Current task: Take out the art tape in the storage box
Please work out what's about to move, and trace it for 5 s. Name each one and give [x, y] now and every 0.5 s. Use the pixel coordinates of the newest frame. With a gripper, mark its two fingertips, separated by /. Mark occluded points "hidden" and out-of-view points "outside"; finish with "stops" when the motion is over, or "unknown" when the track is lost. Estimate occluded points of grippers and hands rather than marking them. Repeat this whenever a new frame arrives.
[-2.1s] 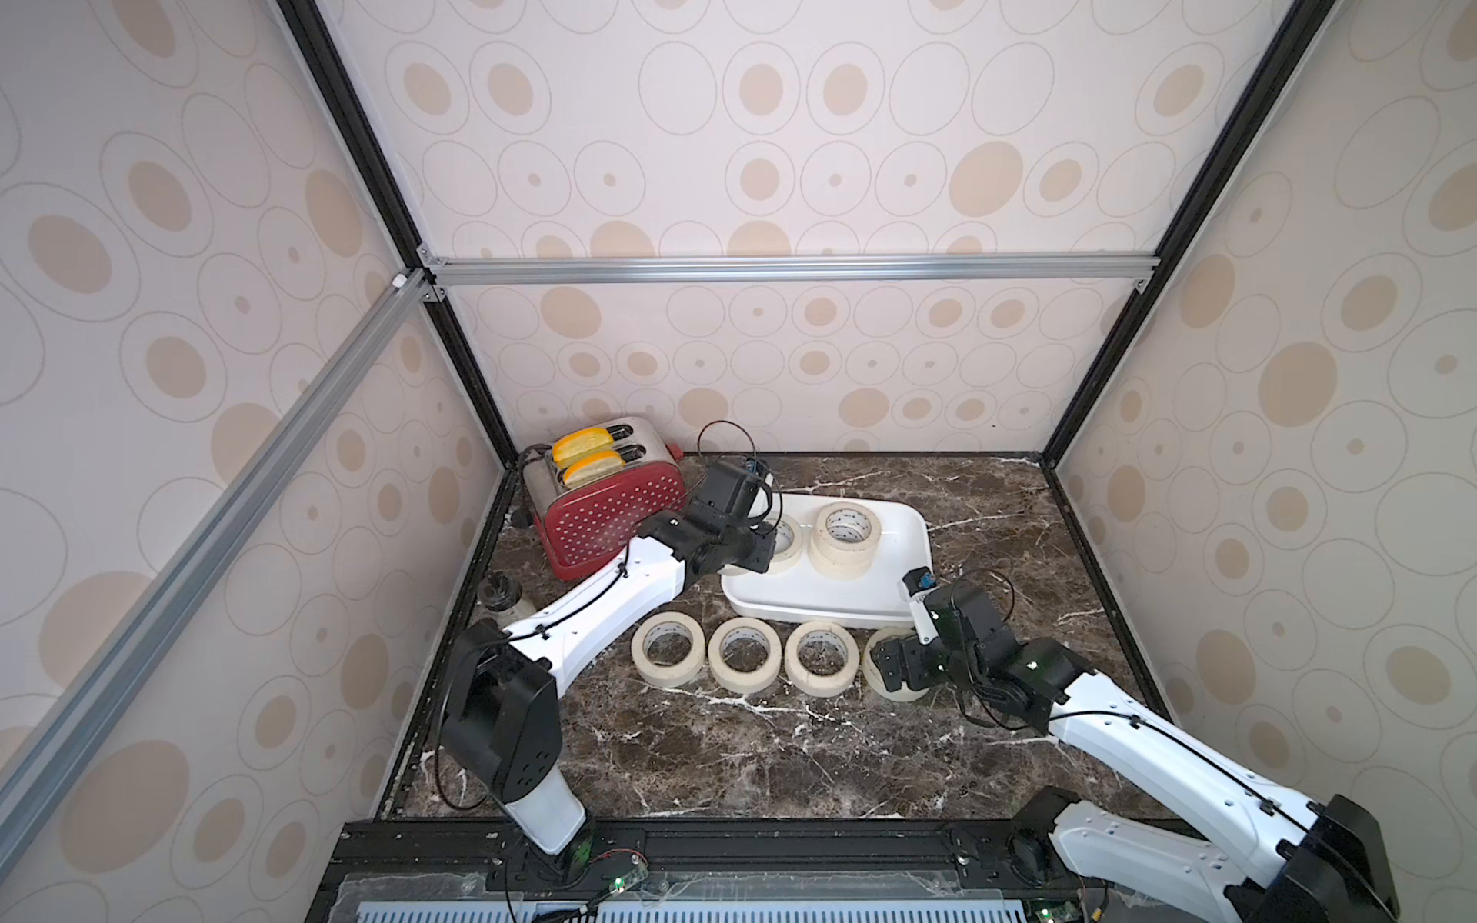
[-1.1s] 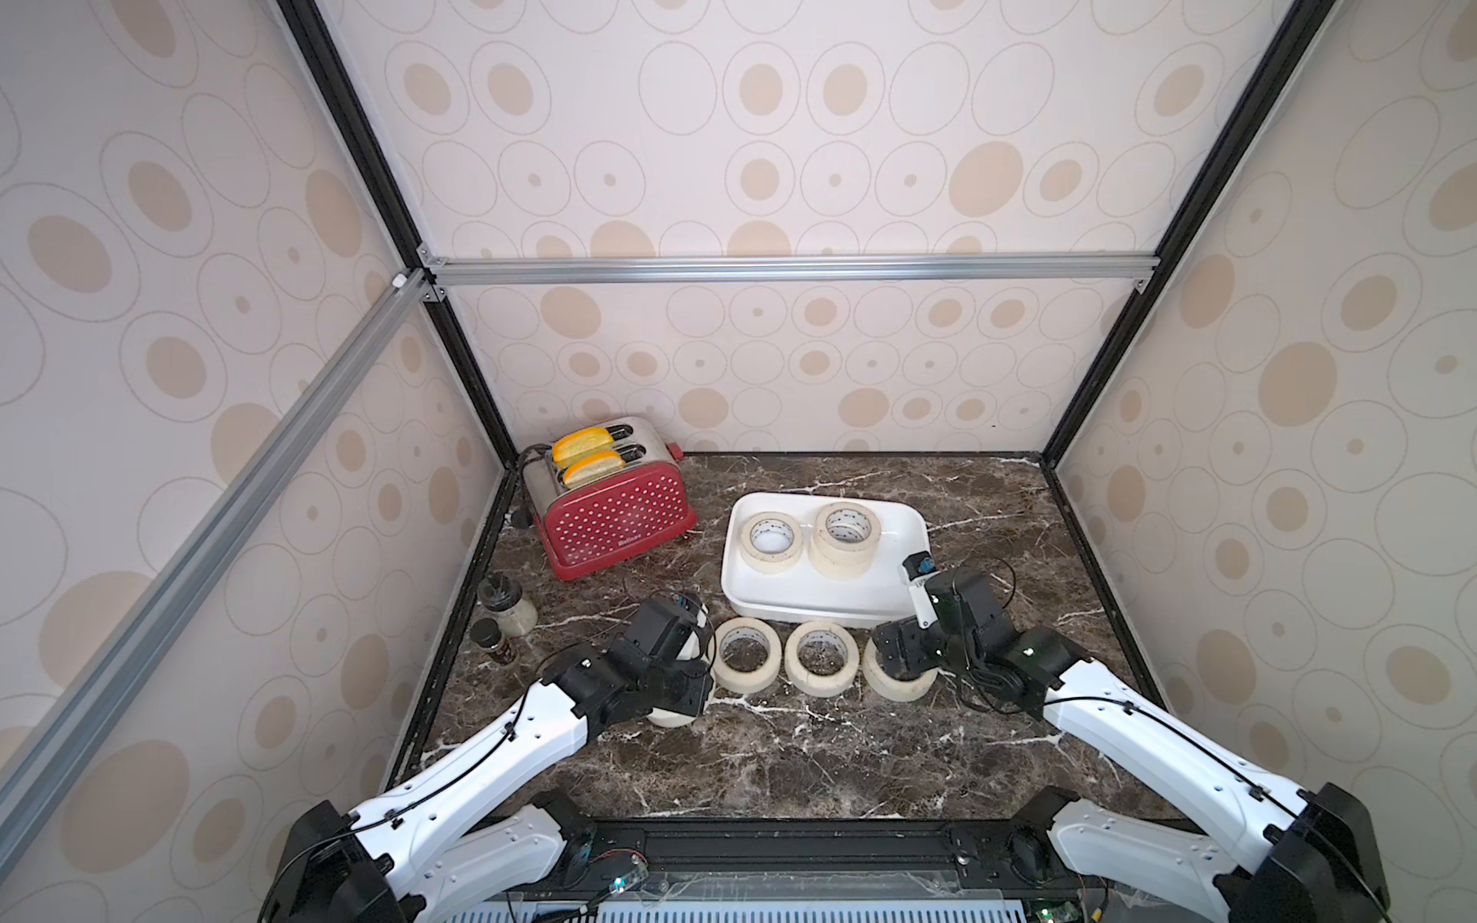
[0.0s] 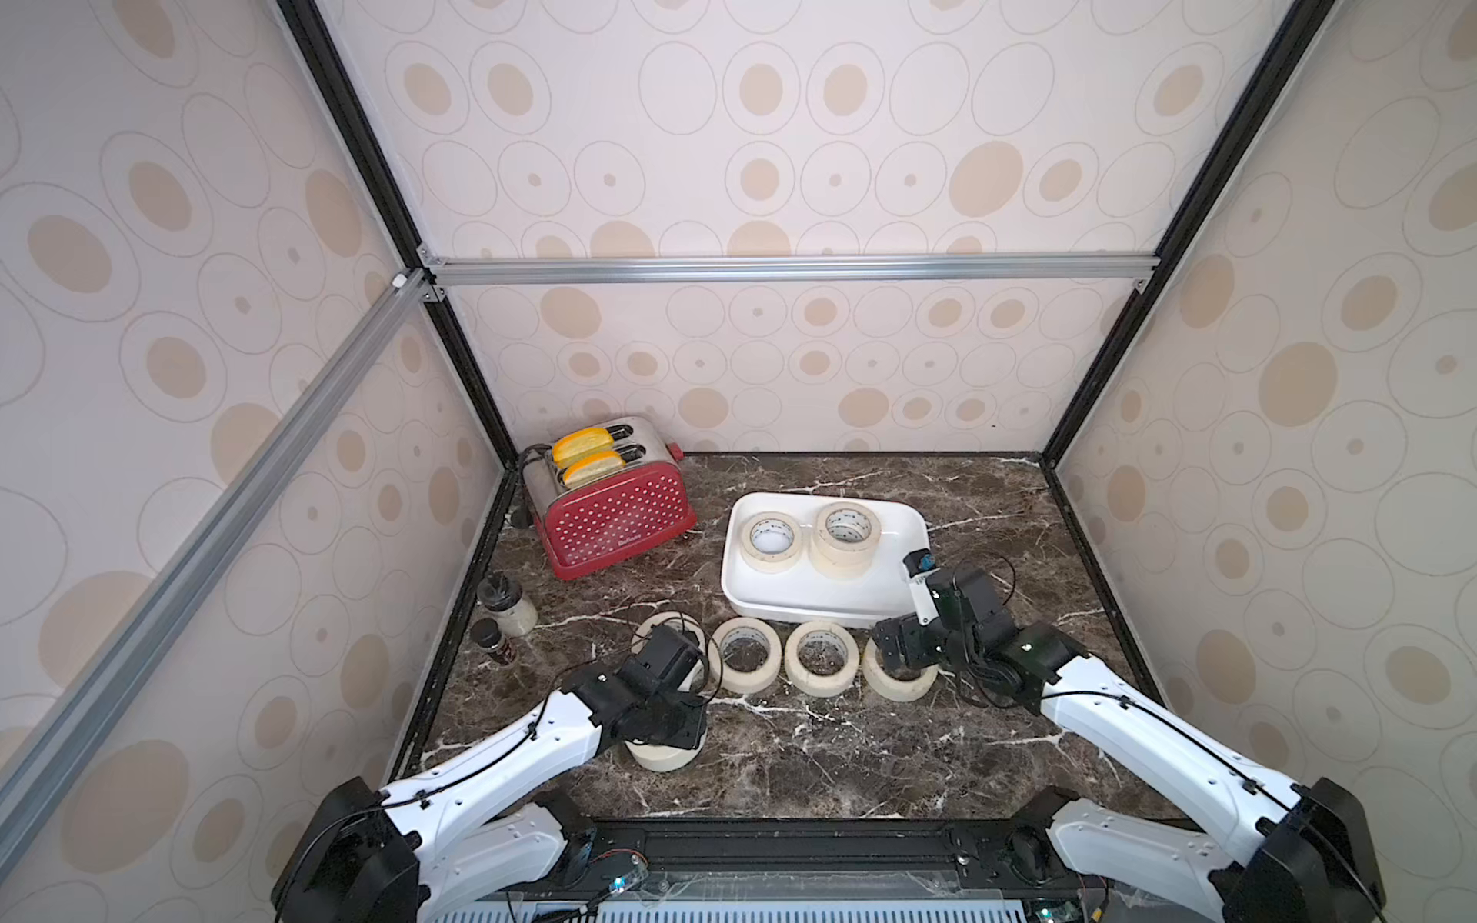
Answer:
robot's left gripper: [692, 727]/[703, 729] [678, 716]/[703, 720] [682, 622]/[729, 632] [719, 562]/[768, 576] [764, 529]/[807, 546] [778, 543]/[808, 559] [781, 549]/[803, 561] [783, 550]/[801, 560] [788, 554]/[797, 559] [782, 563]/[791, 568] [780, 539]/[791, 543]
robot's right gripper: [875, 633]/[931, 616] [877, 632]/[933, 615] [881, 627]/[938, 612] [887, 630]/[945, 617] [892, 634]/[951, 623] stops

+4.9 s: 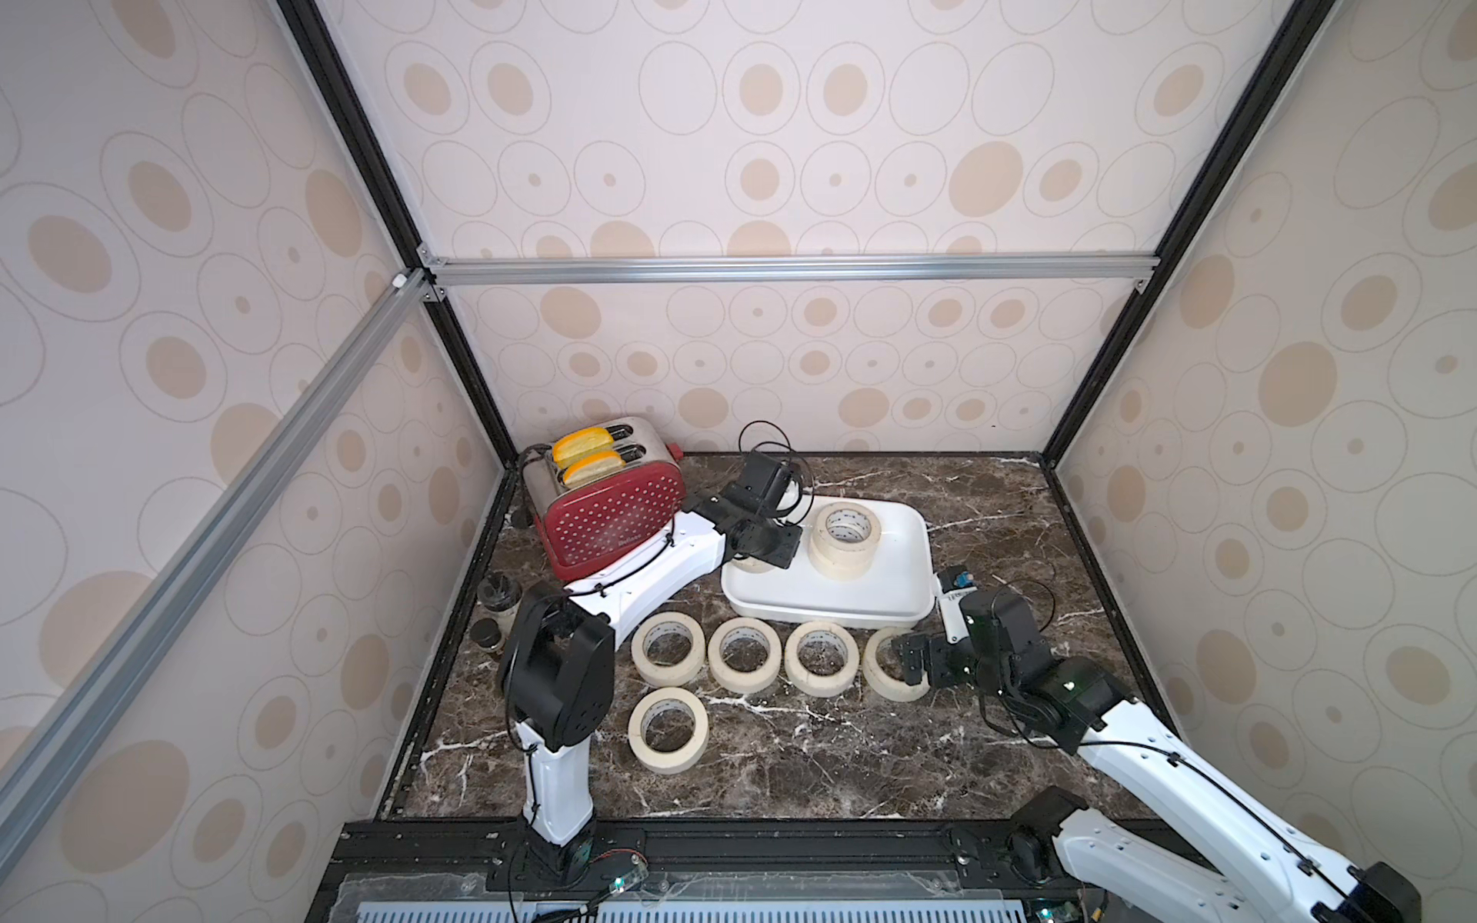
cream masking tape roll: [759, 542] [748, 568] [743, 655] [758, 707] [754, 723] stops
robot's left gripper: [779, 541]/[790, 545] [777, 559]/[788, 564] [769, 643]/[780, 648] [783, 722]/[793, 729] [779, 751]/[789, 758] [774, 741]/[784, 748] [765, 733]/[782, 746] [759, 716]/[782, 733] [748, 642]/[790, 668] [722, 583]/[782, 619] [700, 587]/[759, 624]
robot's right gripper: [896, 643]/[954, 632] [894, 641]/[952, 630] [898, 633]/[956, 624] [905, 629]/[964, 622] [906, 629]/[965, 622] [905, 629]/[964, 623] [908, 629]/[967, 622] [908, 631]/[967, 624] [892, 630]/[947, 625] [885, 584]/[938, 588] [883, 542]/[923, 559]

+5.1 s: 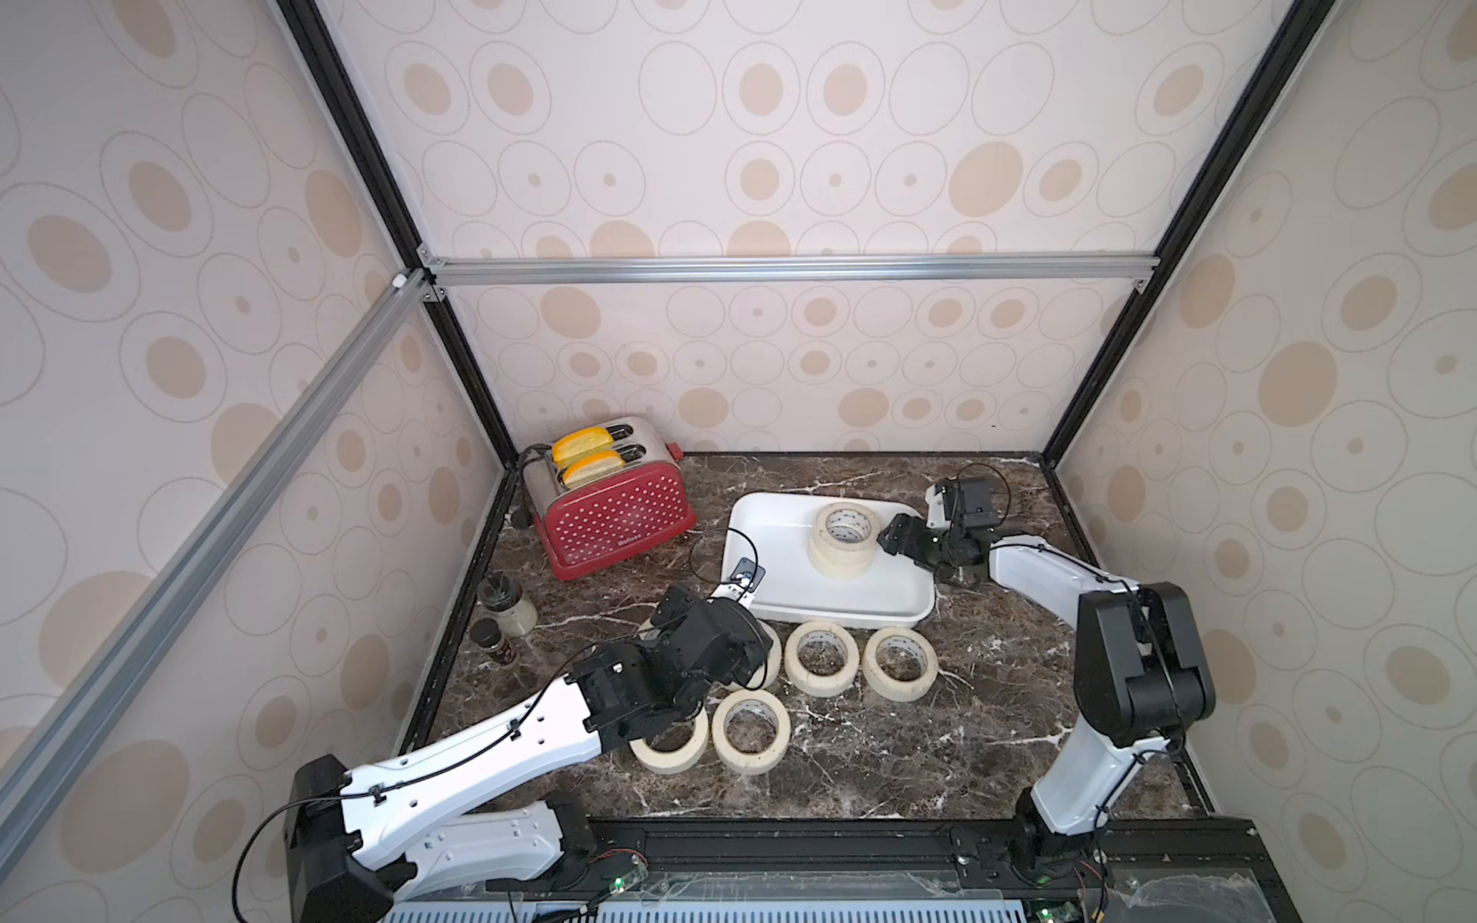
cream masking tape roll: [845, 533] [846, 534] [847, 535] [855, 537] [866, 565] [864, 637] [853, 707] [847, 733] stops
robot's right gripper: [877, 538]/[913, 555] [864, 523]/[890, 537] [866, 531]/[878, 537] [874, 538]/[885, 542] [893, 560]/[905, 563] [883, 632]/[896, 632] [873, 696]/[886, 693] [868, 719]/[881, 716] [859, 716]/[871, 712] [855, 716]/[871, 710] [853, 686]/[888, 671]

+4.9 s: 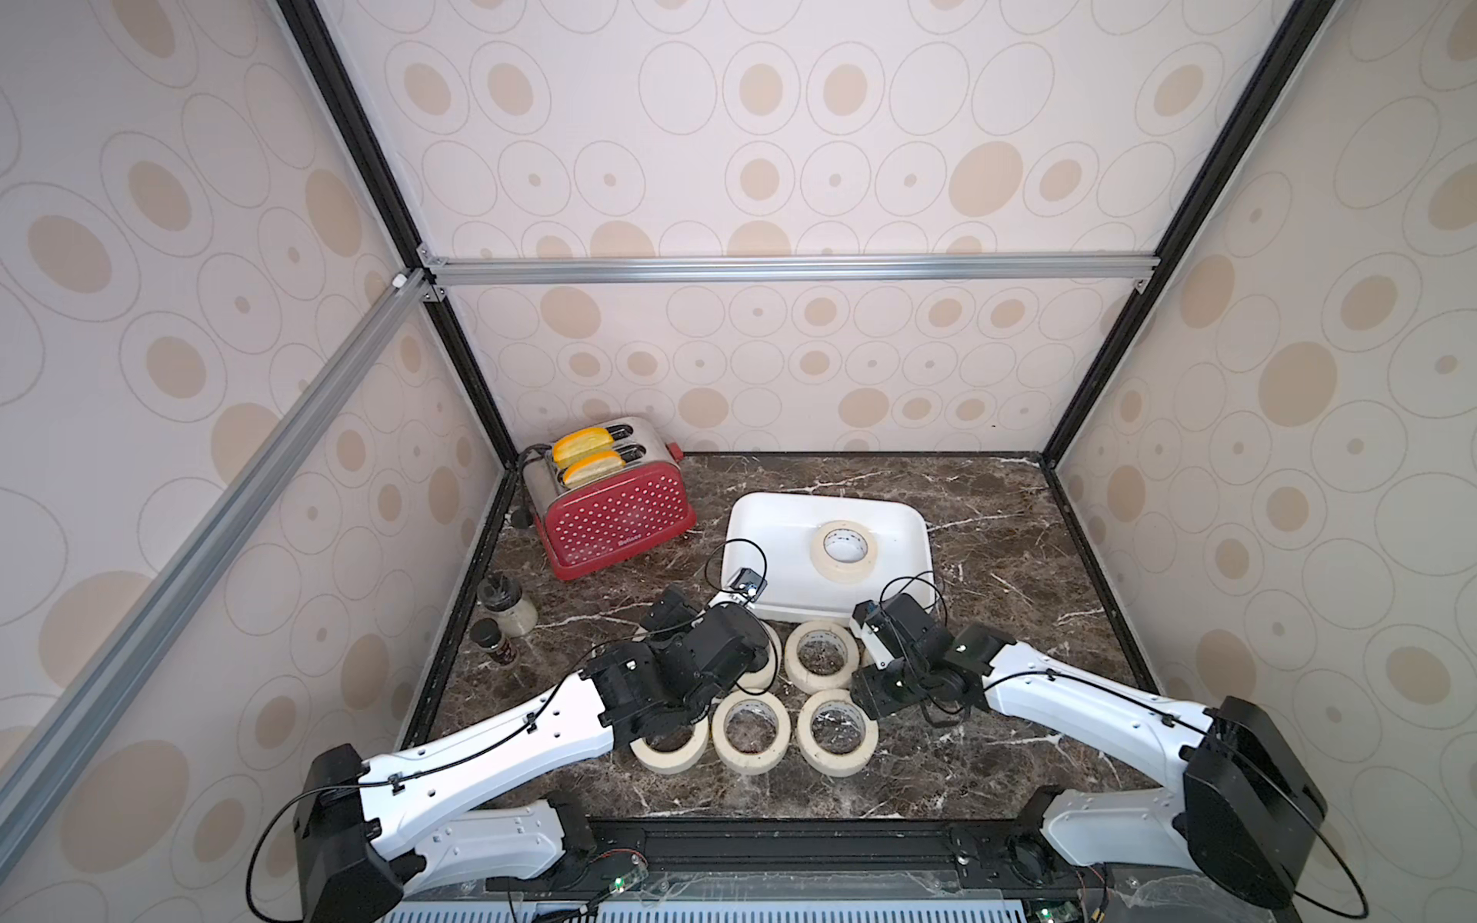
cream masking tape roll: [842, 549] [842, 549] [842, 549] [842, 549] [843, 550] [849, 555] [853, 560] [867, 561] [894, 593] [919, 654] [932, 707]
robot's left gripper: [680, 592]/[734, 632] [692, 596]/[747, 637] [691, 596]/[746, 637] [688, 599]/[744, 640] [686, 599]/[742, 639] [686, 599]/[742, 639] [688, 598]/[744, 639] [691, 597]/[747, 637] [685, 587]/[745, 619] [683, 577]/[745, 603] [688, 576]/[750, 602]
robot's right gripper: [853, 697]/[883, 686] [855, 617]/[905, 601] [871, 566]/[919, 563] [860, 548]/[902, 549] [858, 546]/[887, 546] [864, 549]/[877, 549] [871, 558]/[882, 558] [884, 557]/[895, 557] [916, 591]/[928, 590] [948, 648]/[961, 648] [961, 707]/[974, 709]

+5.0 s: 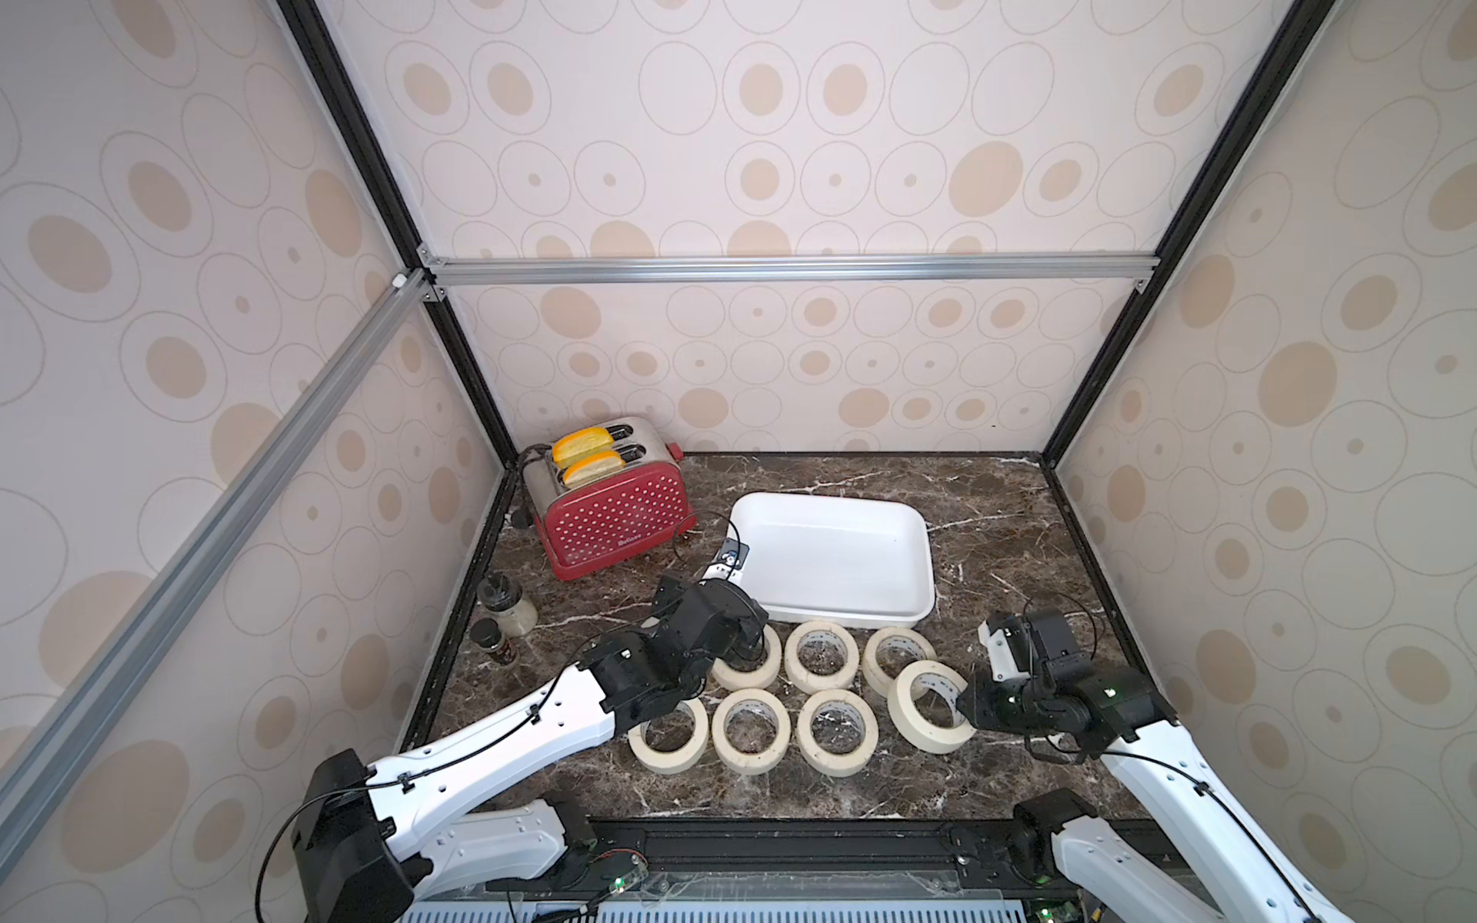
cream masking tape roll: [932, 706] [935, 725] [930, 736] stops
robot's left gripper: [688, 576]/[750, 602] [689, 576]/[750, 602] [690, 577]/[751, 603] [689, 577]/[751, 604] [689, 575]/[752, 600] [610, 537]/[676, 533] [556, 532]/[618, 522] [539, 551]/[598, 546] [542, 581]/[600, 577] stops
robot's right gripper: [960, 704]/[973, 707] [964, 726]/[978, 730] [958, 738]/[971, 742] [950, 732]/[964, 737] [945, 679]/[986, 688] [978, 575]/[1049, 585] [1004, 569]/[1071, 584] [996, 563]/[1061, 568] [975, 564]/[1038, 561] [982, 585]/[1043, 587] [978, 585]/[1038, 586]

